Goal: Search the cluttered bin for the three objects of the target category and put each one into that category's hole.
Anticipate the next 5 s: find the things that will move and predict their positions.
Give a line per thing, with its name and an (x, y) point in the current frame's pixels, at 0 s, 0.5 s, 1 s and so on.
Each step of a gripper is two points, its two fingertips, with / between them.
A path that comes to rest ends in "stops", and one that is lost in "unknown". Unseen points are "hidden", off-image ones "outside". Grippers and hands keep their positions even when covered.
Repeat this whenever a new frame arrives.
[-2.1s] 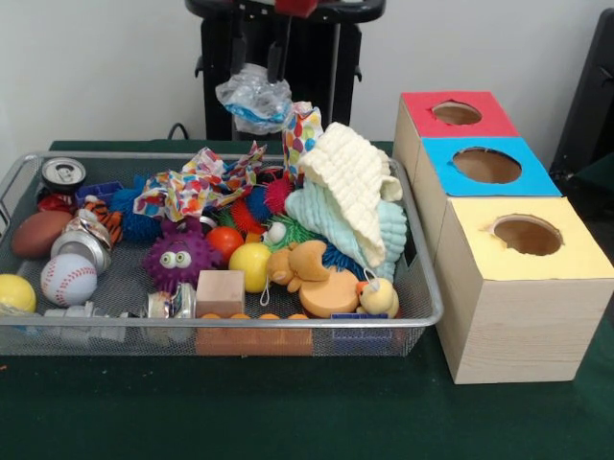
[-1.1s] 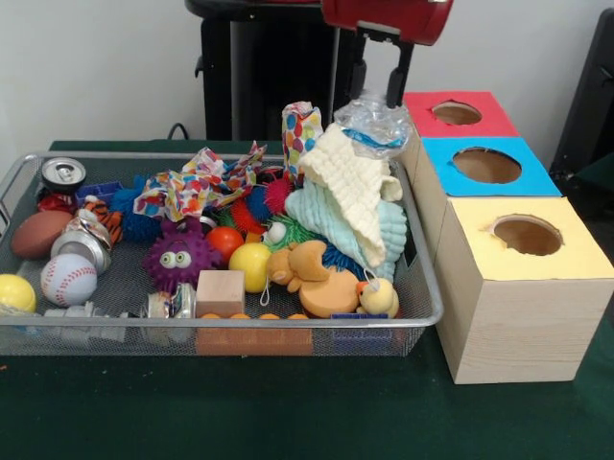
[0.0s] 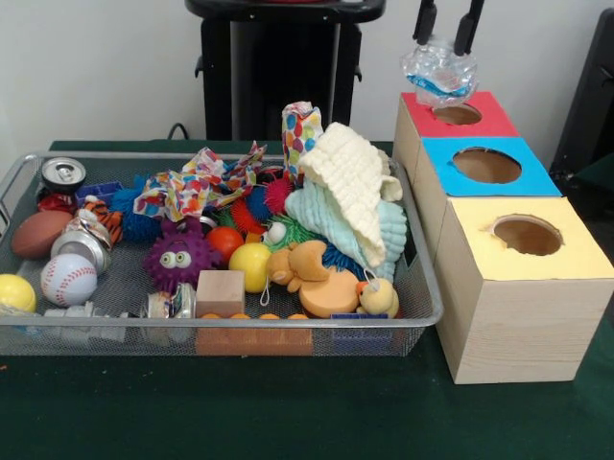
crushed clear plastic bottle: (439, 73) (442, 87) (443, 116) (466, 132) (482, 122) (465, 113) (450, 120) (453, 126) (472, 126) (480, 135) (472, 160)
red gripper with black fingers: (421, 44)/(461, 55) (423, 57)/(463, 69) (423, 88)/(463, 99) (447, 105)/(487, 116) (464, 94)/(503, 105) (448, 87)/(485, 98) (433, 96)/(469, 106) (436, 103)/(471, 113) (456, 103)/(490, 114) (464, 112)/(497, 123) (457, 136)/(489, 148)

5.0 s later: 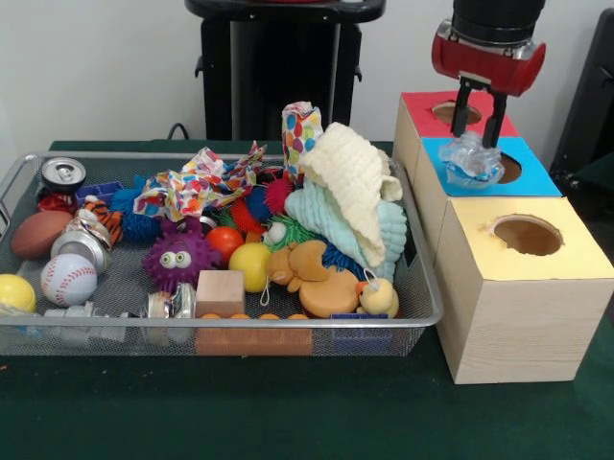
crushed clear plastic bottle: (472, 160) (481, 165) (506, 161) (503, 156) (485, 151) (474, 147) (476, 153) (482, 169) (479, 195) hidden hidden
red gripper with black fingers: (457, 136)/(489, 148) (465, 140)/(499, 151) (490, 137)/(525, 149) (489, 131)/(522, 142) (472, 126)/(502, 139) (461, 123)/(489, 135) (464, 130)/(492, 142) (467, 149)/(496, 161) (463, 179)/(491, 191) (456, 192)/(487, 207) (453, 185)/(496, 205)

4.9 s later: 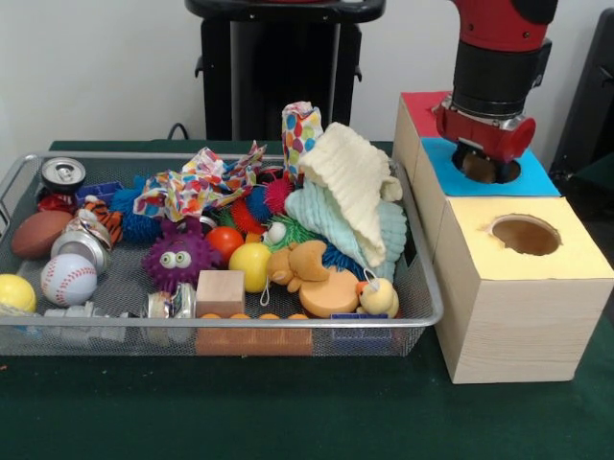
red gripper with black fingers: (453, 189)/(496, 209) (455, 171)/(497, 189) (457, 103)/(498, 119) (421, 81)/(459, 99) (284, 93)/(310, 114) (195, 115)/(213, 137) (194, 146)/(219, 169) (208, 169)/(237, 188) (206, 175)/(235, 193) (202, 170)/(232, 187) (197, 145)/(227, 162)

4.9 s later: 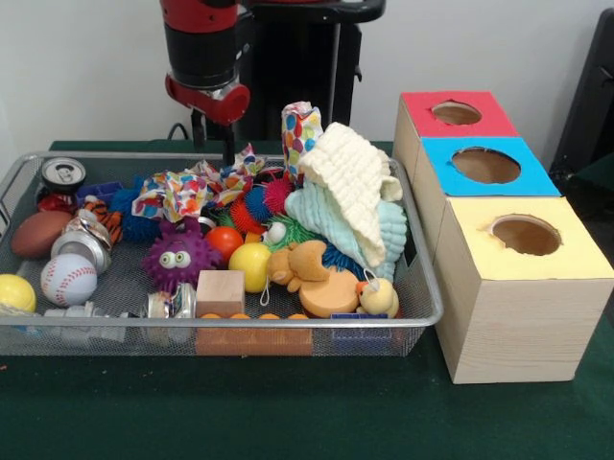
red gripper with black fingers: (200, 149)/(229, 166) (186, 129)/(216, 147) (162, 148)/(196, 165) (143, 171)/(183, 188) (126, 200)/(173, 216) (94, 232)/(146, 244) (54, 251)/(106, 260) (26, 266)/(77, 275) (16, 278)/(62, 286) (10, 284)/(56, 292) (26, 287)/(78, 296)

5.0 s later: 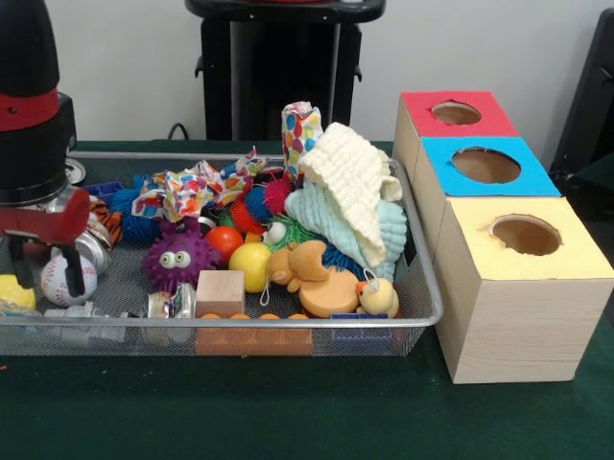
red gripper with black fingers: (26, 287)/(78, 296) (33, 285)/(83, 293) (14, 273)/(59, 282) (4, 265)/(46, 276) (1, 265)/(43, 277) (14, 278)/(59, 289) (37, 291)/(85, 302) (65, 314)/(116, 321) (56, 323)/(107, 328) (26, 312)/(77, 318) (6, 303)/(37, 310)

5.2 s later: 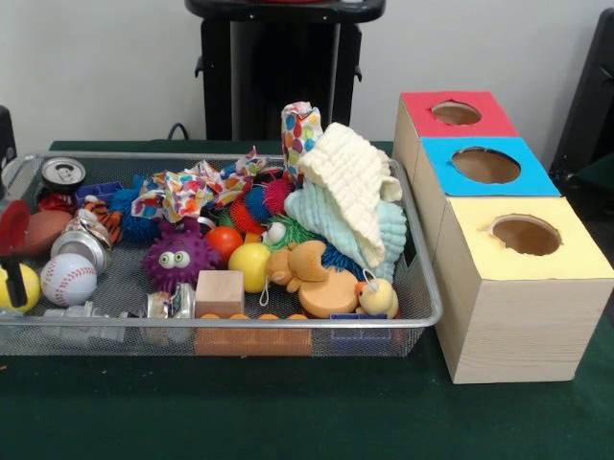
red gripper with black fingers: (0, 300)/(19, 307) (0, 300)/(5, 307) (0, 300)/(5, 307) (0, 299)/(6, 306) (0, 295)/(15, 301) (0, 296)/(27, 302) (0, 311)/(45, 317) (0, 324)/(49, 330) (0, 328)/(48, 333) (0, 325)/(45, 331) (0, 319)/(39, 325)

